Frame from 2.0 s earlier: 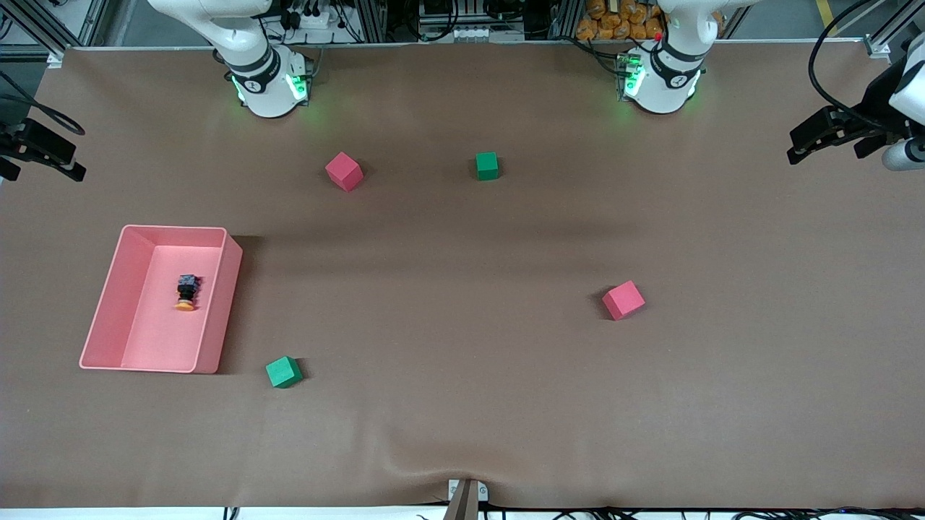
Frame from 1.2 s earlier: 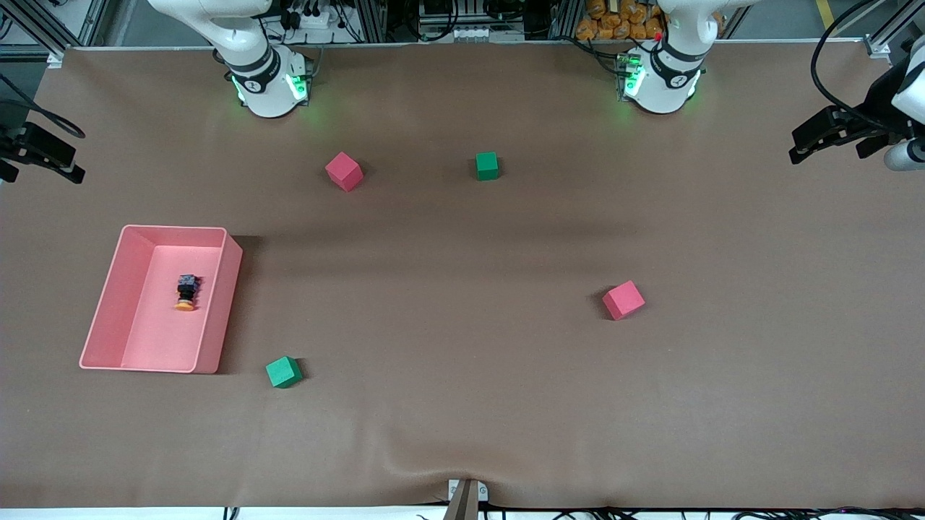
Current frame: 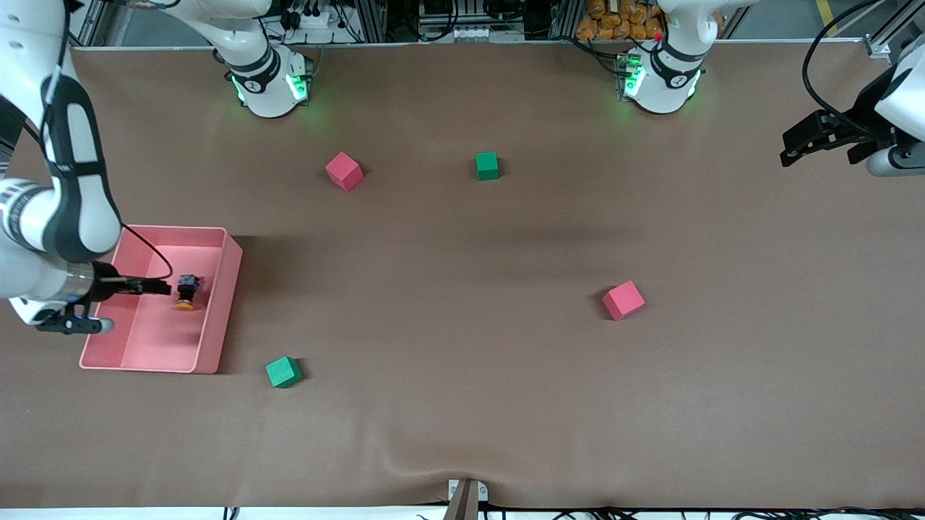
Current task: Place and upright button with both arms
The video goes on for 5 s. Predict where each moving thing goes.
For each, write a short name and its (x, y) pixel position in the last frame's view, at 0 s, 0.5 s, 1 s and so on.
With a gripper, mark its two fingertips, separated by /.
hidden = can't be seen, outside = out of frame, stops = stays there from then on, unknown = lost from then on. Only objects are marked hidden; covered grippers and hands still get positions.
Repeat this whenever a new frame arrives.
black push button with orange cap: (186, 292) (186, 292) (186, 292) (179, 291) (172, 290) (230, 291) (389, 294) (470, 282) (478, 273) stops
robot's right gripper: (128, 288)/(166, 290) (150, 298)/(186, 300) (160, 300)/(194, 302) (173, 303)/(186, 303) (146, 302)/(159, 302) (225, 304)/(239, 305) (394, 315)/(409, 317) (473, 288)/(487, 287) (476, 279)/(490, 277) (453, 295)/(491, 292) (317, 308)/(364, 311)

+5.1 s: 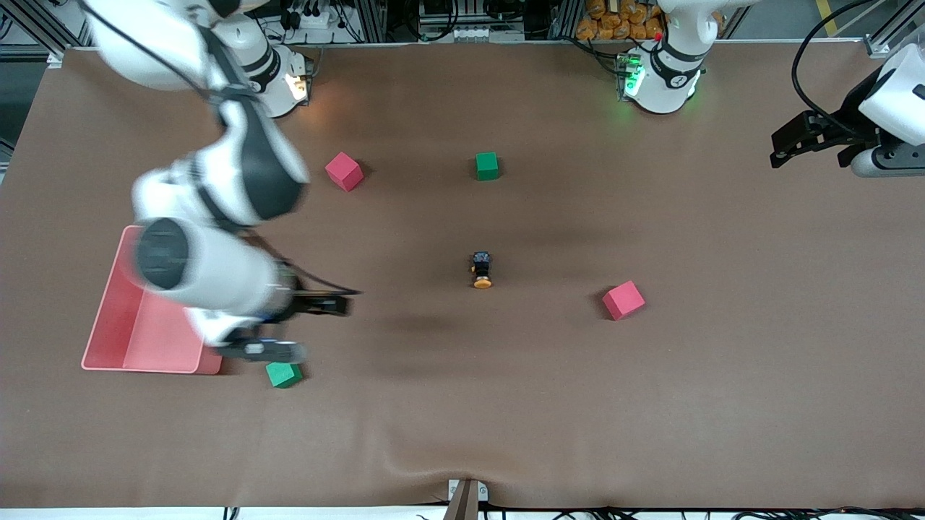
robot's left gripper: (775, 163)/(837, 162) (773, 166)/(835, 164) (688, 187)/(745, 192) (576, 235)/(624, 238) (498, 275)/(538, 275) (468, 273)/(505, 275) (465, 268)/(499, 270) (467, 266)/(494, 268) stops
robot's right gripper: (292, 306)/(339, 311) (123, 276)/(173, 289) (33, 200)/(85, 217) (9, 163)/(60, 177) (23, 167)/(75, 180) (16, 172)/(69, 185) (16, 170)/(69, 183) (17, 169)/(70, 183) stops

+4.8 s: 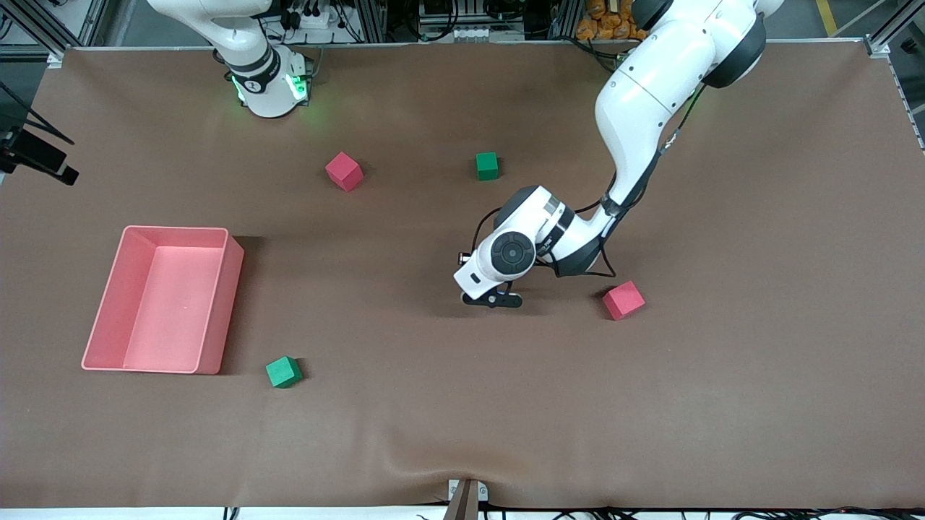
black push button with orange cap: hidden hidden (465, 280) (442, 268) (429, 264) stops
robot's left gripper: (475, 262)/(491, 263) (474, 271)/(491, 270) (461, 276)/(478, 273) (431, 268)/(448, 263) (423, 265)/(440, 262) (414, 278)/(431, 277) (418, 278)/(435, 277) (419, 275)/(436, 275) (404, 257)/(439, 253) (392, 218)/(426, 205) (403, 203)/(442, 184)

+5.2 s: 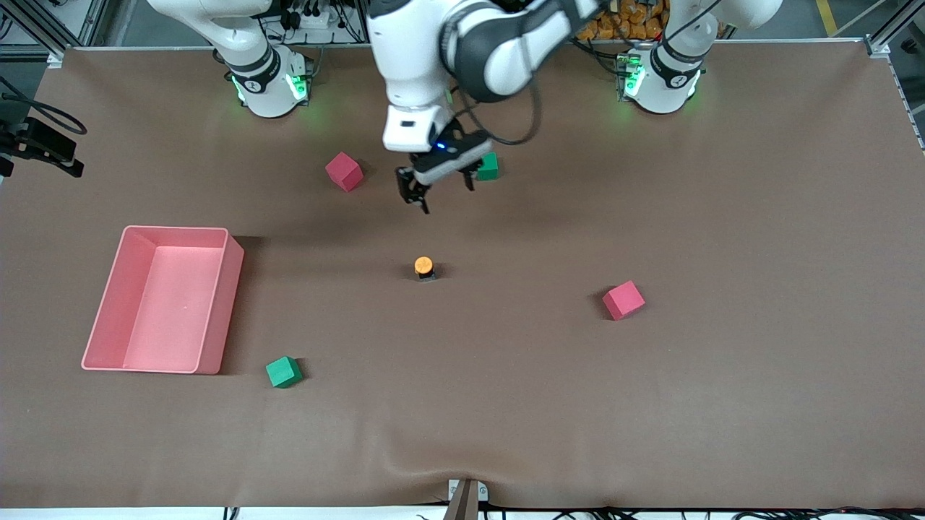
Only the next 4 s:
robot's left gripper: (425, 210)/(466, 189) (498, 230)/(544, 206) (586, 243)/(636, 219) (698, 253)/(749, 230) (771, 241)/(828, 229) (808, 231)/(869, 227) (815, 210)/(879, 206) (815, 203)/(882, 200) (812, 168)/(879, 164)

